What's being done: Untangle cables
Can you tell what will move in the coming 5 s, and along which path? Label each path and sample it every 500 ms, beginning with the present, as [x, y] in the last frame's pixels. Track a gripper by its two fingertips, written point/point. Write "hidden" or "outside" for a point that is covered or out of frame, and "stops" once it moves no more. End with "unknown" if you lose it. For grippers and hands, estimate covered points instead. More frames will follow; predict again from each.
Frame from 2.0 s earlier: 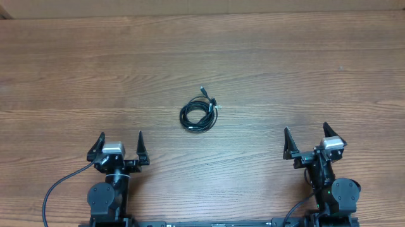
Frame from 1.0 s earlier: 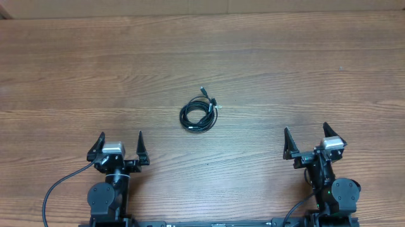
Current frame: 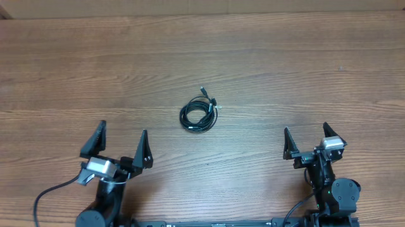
short black cable: [199, 115] [199, 115] [199, 115] [199, 115] [199, 115] [199, 115] [199, 117] [202, 113] [207, 102] [207, 93] [203, 98]
black cable with silver plug: [198, 116] [198, 116] [198, 116] [198, 116] [198, 116] [198, 117] [198, 118] [201, 114] [208, 102] [208, 92] [205, 95]
long thin black cable: [199, 115] [199, 115] [199, 115] [199, 115] [199, 115] [199, 116] [199, 118] [201, 113] [205, 98] [205, 86] [203, 89]
robot's left gripper: [106, 121]/[144, 129] [95, 94]/[140, 106] [145, 81]/[172, 81] [166, 105]/[193, 100] [168, 112]/[189, 108] [175, 116]/[191, 113] [180, 118]/[185, 117] [185, 115]/[185, 115] [194, 78]/[194, 78] [197, 60]/[197, 60] [207, 65]/[207, 65]
robot's right gripper: [288, 130]/[322, 124] [288, 130]/[322, 124] [288, 130]/[323, 124] [268, 155]/[292, 127] [296, 152]/[332, 130] [277, 127]/[293, 115] [273, 113]/[288, 119] [259, 114]/[281, 121] [233, 116]/[256, 123] [220, 115]/[243, 120] [213, 96]/[231, 102]

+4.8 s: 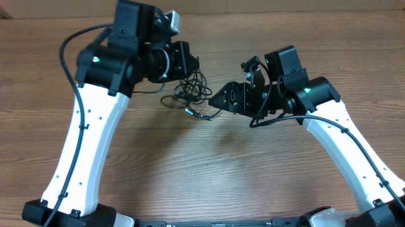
short black cable: [192, 94] [219, 105] [224, 108] [229, 109] [227, 116] [227, 118] [227, 118] [227, 117] [226, 98] [223, 98] [212, 135]
black cable with silver plug: [192, 91] [224, 101] [230, 102] [236, 101] [234, 113] [234, 116] [234, 116] [234, 116] [235, 110] [218, 102] [219, 103]
long thin black cable: [192, 86] [220, 93] [213, 91] [206, 87] [219, 113] [221, 118] [221, 118] [221, 118] [223, 117] [216, 113] [215, 113]
robot's left gripper: [199, 65]/[199, 65] [214, 65]/[214, 65] [172, 73]/[173, 73] [154, 48]/[154, 48] [175, 56]/[175, 56] [154, 84]/[185, 76] [160, 96]/[191, 87] [160, 96]/[191, 87] [164, 96]/[188, 89] [165, 97]/[191, 89] [166, 96]/[193, 88]
robot's right gripper: [212, 103]/[232, 108] [219, 86]/[234, 93] [255, 106]/[255, 106] [266, 101]/[274, 106] [224, 93]/[249, 100] [224, 91]/[251, 90] [223, 90]/[240, 84] [232, 95]/[236, 94] [226, 65]/[226, 65] [263, 4]/[263, 4] [264, 30]/[279, 28]

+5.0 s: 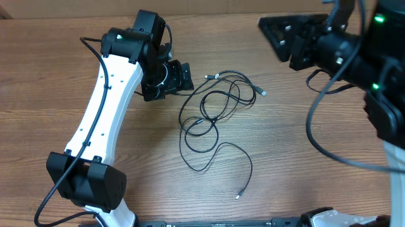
short black cable: [212, 135] [212, 135] [212, 135] [212, 135] [205, 119] [222, 101] [245, 84] [268, 66] [261, 58] [261, 56] [271, 57]
long thin black cable: [215, 113] [215, 113] [215, 113] [215, 113] [215, 113] [216, 117] [219, 122] [221, 127] stops
robot's left gripper: [166, 96]/[193, 88] [141, 109]/[173, 98] [120, 104]/[152, 90] [118, 103]/[150, 90] [118, 103]/[150, 90] [143, 101]/[170, 93] [148, 85]/[174, 79] [200, 99]/[227, 79] [217, 99]/[236, 63] [238, 94]/[251, 62] [243, 81]/[246, 75]
robot's right gripper: [264, 30]/[279, 28] [243, 69]/[277, 74] [205, 130]/[237, 134] [203, 157]/[218, 163] [181, 140]/[181, 140] [196, 63]/[196, 63] [255, 16]/[255, 16] [272, 13]/[272, 13] [264, 5]/[264, 5] [263, 8]/[263, 8] [261, 12]/[261, 12]

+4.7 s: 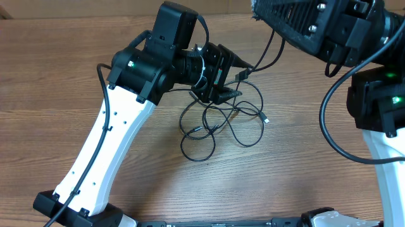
short black cable: [261, 56] [277, 57] [293, 58] [241, 46] [171, 31] [123, 25] [105, 33] [81, 52] [70, 58] [67, 57] [67, 56]
robot's left gripper: [241, 89]/[249, 68] [244, 78]/[244, 78] [245, 39]/[245, 39] outside outside outside outside [21, 2]/outside [34, 60]/[49, 43] [38, 85]/[57, 71] [50, 77]/[50, 77]
robot's right gripper: [262, 9]/[262, 9] [261, 13]/[261, 13] [328, 11]/[324, 9] outside/[334, 6] [323, 12]/[313, 26] [280, 67]/[297, 86] [230, 94]/[254, 101] [221, 107]/[248, 110] [222, 110]/[249, 113] stops

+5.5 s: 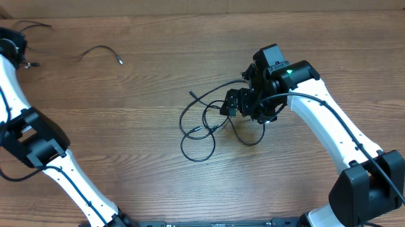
short black cable: [58, 49] [55, 54] [54, 54] [54, 54] [54, 54] [49, 50] stops
robot's left gripper: [21, 45]/[22, 40] [60, 62]/[75, 42] [106, 46]/[131, 33] [96, 60]/[111, 49] [106, 47]/[106, 47] [58, 30]/[65, 20] [88, 55]/[105, 35] [173, 72]/[197, 66] [211, 84]/[233, 97] [210, 98]/[223, 108] [219, 105]/[219, 105]
robot's right gripper: [223, 114]/[250, 117] [223, 114]/[250, 117] [224, 116]/[252, 120] [224, 116]/[252, 120] [225, 119]/[253, 122] [225, 119]/[253, 122] [232, 115]/[260, 122] [288, 98]/[312, 116] [298, 97]/[322, 118] stops

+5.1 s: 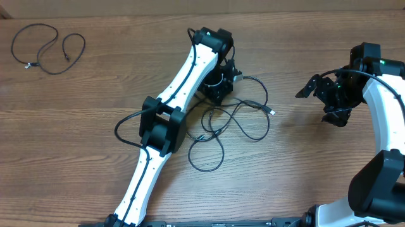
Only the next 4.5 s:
black cable with silver plug: [227, 107] [236, 46] [256, 42] [202, 37] [149, 61] [110, 86] [90, 101] [88, 109] stops
long thin black cable: [226, 129] [211, 59] [223, 148] [212, 154] [208, 153] stops
robot's left gripper: [219, 102]/[219, 103] outside outside outside outside [7, 23]/[7, 23] outside [5, 102]/[23, 87] [122, 86]/[146, 79] [171, 85]/[187, 100]

